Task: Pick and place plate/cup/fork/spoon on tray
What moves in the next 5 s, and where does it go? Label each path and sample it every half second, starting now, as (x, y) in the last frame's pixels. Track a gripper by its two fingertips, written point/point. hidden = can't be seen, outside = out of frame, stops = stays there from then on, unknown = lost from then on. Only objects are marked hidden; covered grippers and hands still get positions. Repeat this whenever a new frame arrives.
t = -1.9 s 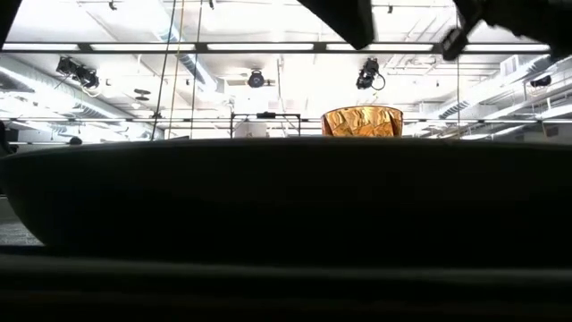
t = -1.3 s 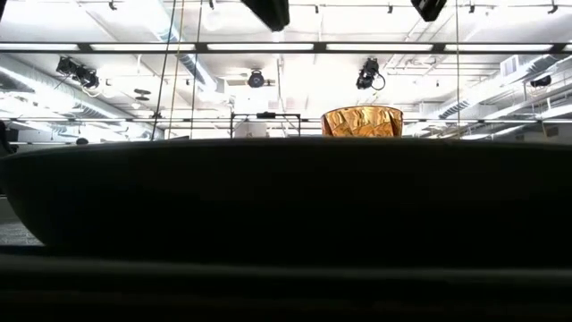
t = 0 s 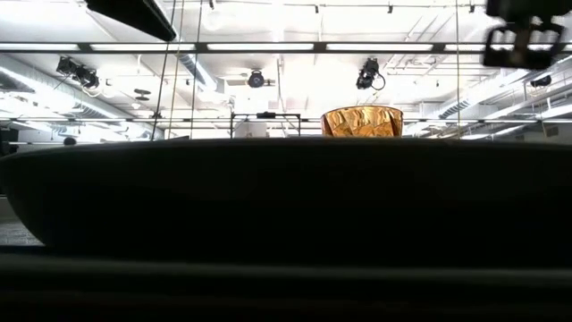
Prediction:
left gripper: (168, 41)/(176, 36) (162, 10)/(166, 7) outside (150, 0)/(152, 0) (151, 3)/(153, 2) (152, 7)/(153, 4) (151, 13)/(153, 7) stops

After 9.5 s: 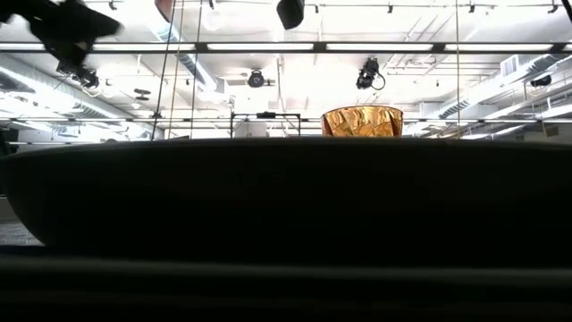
fork with reddish-brown handle: (165, 5) (195, 14) (214, 20) (217, 20) (220, 20) (195, 27) (151, 39) (107, 51) (79, 98) hidden hidden
left gripper: (115, 33)/(121, 24) (169, 30)/(174, 11) (205, 30)/(211, 7) (216, 33)/(222, 14) (227, 36)/(233, 21) (201, 50)/(207, 36) (149, 71)/(156, 56) (98, 92)/(105, 76) (58, 131)/(65, 118) (25, 180)/(33, 170) (16, 206)/(26, 198)

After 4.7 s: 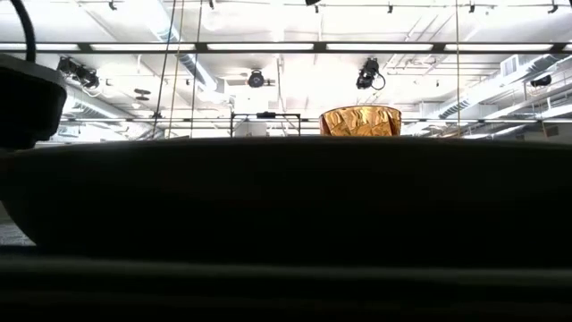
fork with reddish-brown handle: hidden hidden hidden (4, 210) (8, 223) (13, 236) stops
left gripper: (13, 201)/(22, 192) (18, 209)/(28, 201) (23, 217)/(33, 210) (26, 224)/(38, 218) (20, 224)/(43, 218) (15, 224)/(48, 219) outside outside outside outside outside

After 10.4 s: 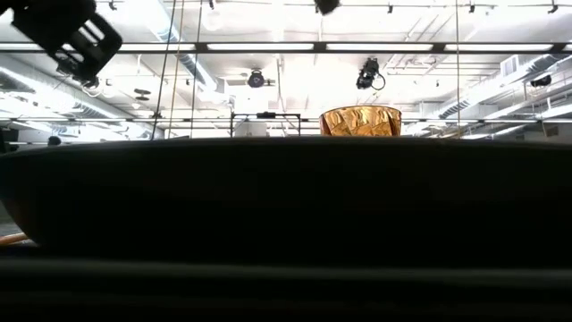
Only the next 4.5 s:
spoon with wooden handle: hidden hidden hidden hidden hidden (181, 3) (183, 52) (161, 121) (111, 128) (79, 121)
left gripper: outside outside outside outside outside outside (164, 120)/(171, 110) (120, 157)/(128, 148) (73, 161)/(83, 150) (19, 153)/(29, 143)
right gripper: outside outside outside outside outside outside (277, 51)/(292, 56) (307, 88)/(314, 93) (357, 44)/(361, 51) outside

